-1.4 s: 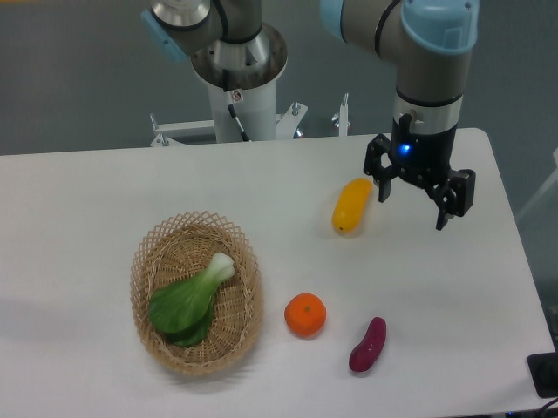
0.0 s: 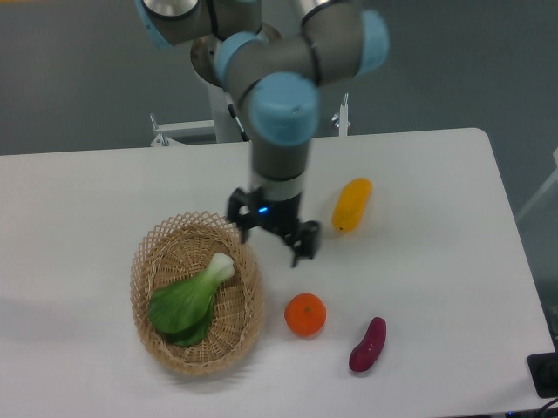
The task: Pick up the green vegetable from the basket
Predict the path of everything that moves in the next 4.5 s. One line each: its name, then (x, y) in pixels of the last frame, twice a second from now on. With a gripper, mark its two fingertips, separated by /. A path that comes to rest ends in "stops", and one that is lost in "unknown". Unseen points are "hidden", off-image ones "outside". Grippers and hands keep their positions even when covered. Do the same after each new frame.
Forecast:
green bok choy: (188, 304) (188, 304) (188, 304) (188, 304) (190, 308) (192, 312) (221, 312) (317, 288) (380, 253) (398, 237)
gripper: (294, 259)/(247, 237) (241, 277)/(200, 256) (236, 285)/(197, 265) (235, 285)/(197, 265) (226, 283)/(211, 274) (225, 284)/(213, 276) (250, 283)/(236, 274) (360, 263)/(343, 253) (424, 223)/(408, 213) (435, 211)/(418, 201)

